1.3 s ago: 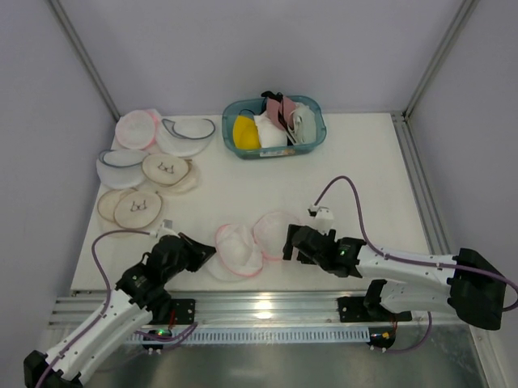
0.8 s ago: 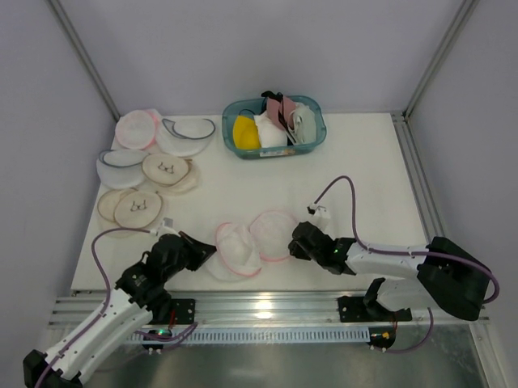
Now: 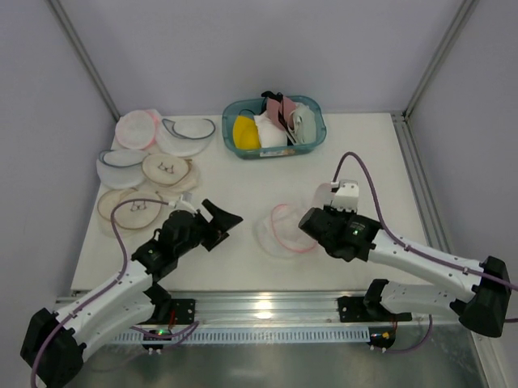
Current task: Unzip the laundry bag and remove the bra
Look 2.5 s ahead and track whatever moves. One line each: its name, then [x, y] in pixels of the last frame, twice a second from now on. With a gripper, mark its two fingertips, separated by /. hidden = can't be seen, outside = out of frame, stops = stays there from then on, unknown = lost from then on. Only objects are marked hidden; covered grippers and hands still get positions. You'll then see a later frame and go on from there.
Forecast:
white mesh laundry bag with pink trim: [293, 225] [267, 230] [244, 247] stops
robot's left gripper: [228, 233]/[241, 218] [217, 232]/[230, 217] [209, 237]/[223, 221] [209, 239]/[223, 222] [212, 239]/[227, 224] [221, 234]/[236, 224]
robot's right gripper: [340, 219]/[341, 219] [287, 221]/[287, 221] [257, 245]/[277, 236] [267, 248]/[299, 235] [294, 227]/[322, 220] [286, 228]/[309, 219]

